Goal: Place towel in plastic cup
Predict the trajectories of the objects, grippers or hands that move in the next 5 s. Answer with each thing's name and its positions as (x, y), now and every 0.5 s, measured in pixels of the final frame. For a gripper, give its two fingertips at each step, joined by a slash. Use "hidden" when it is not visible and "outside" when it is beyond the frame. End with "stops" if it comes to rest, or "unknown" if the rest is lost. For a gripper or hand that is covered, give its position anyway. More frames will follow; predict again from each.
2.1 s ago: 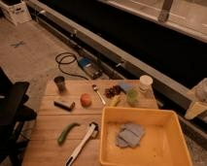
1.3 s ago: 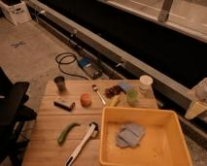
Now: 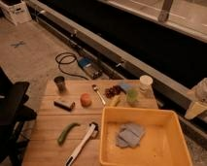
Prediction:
robot's right gripper: (188, 117)/(188, 96) (175, 122)/(172, 98) (156, 133)/(150, 108) (155, 135)/(147, 110) (149, 137)/(140, 112) (136, 141)/(127, 117) (133, 143)/(124, 119) (132, 145)/(125, 122) (132, 145)/(125, 122) (133, 147)/(128, 123) (133, 148)/(128, 125)

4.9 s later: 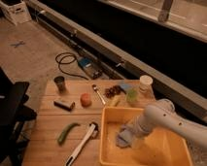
gray towel: (130, 136) (129, 137) (128, 139) (127, 137) (132, 127) (139, 107) (138, 91) (137, 88) (138, 86) (134, 88) (131, 89)
robot's right gripper: (133, 148)/(128, 125) (132, 150)/(128, 127) (130, 145)/(128, 134) (129, 138)/(129, 137) (133, 129)/(132, 128) (143, 107)/(143, 105) (142, 91)/(142, 89) (142, 91)/(142, 89) (142, 86)/(142, 84) (138, 89)/(138, 88) (135, 91)/(135, 90)

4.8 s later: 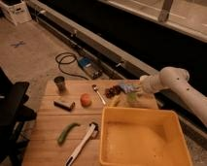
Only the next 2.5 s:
robot's right gripper: (135, 91)/(135, 90) (134, 90)/(134, 89) (133, 97)/(133, 87) (134, 101)/(134, 83) (134, 99)/(133, 80) (139, 93)/(138, 72)

